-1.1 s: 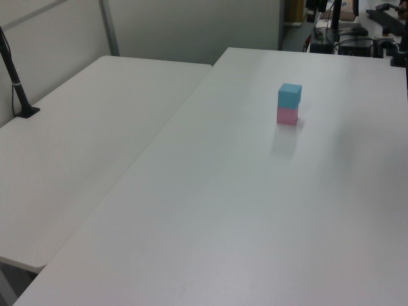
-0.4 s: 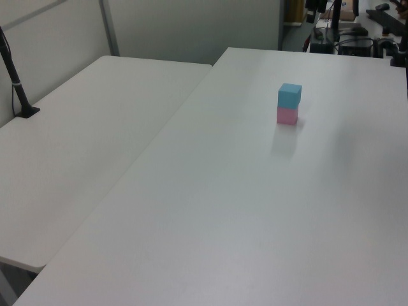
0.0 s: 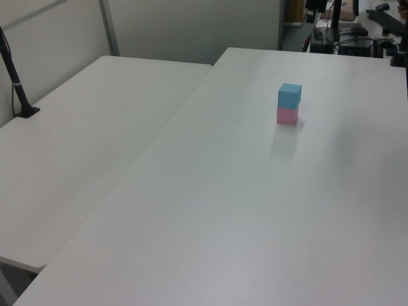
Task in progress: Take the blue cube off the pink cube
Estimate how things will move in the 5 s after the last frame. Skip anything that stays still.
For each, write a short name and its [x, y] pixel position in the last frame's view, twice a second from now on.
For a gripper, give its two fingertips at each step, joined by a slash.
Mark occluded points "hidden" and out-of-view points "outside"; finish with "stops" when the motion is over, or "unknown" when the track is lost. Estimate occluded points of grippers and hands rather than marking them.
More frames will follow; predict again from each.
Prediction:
blue cube: [289, 96] [289, 96] [289, 96] [289, 96] [289, 96] [289, 95] [288, 80] [280, 73] [272, 83] [272, 87] [272, 88]
gripper: [321, 13]/[311, 23] [327, 16]/[317, 26] [323, 33]/[322, 43] [304, 66]/[300, 78] [299, 83]/[293, 96] [297, 96]/[292, 106] [300, 78]/[295, 85] [285, 72]/[279, 78] [279, 84]/[277, 91] [281, 80]/[277, 91] [300, 42]/[289, 51]

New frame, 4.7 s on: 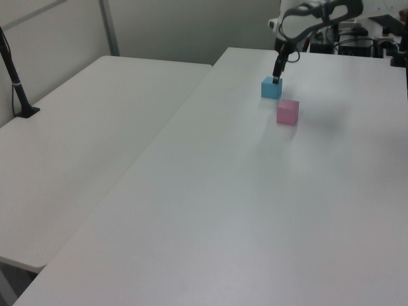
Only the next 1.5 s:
gripper: [281, 72]/[276, 83] [314, 29]/[301, 36] [336, 19]/[323, 28] [327, 29]/[319, 42]

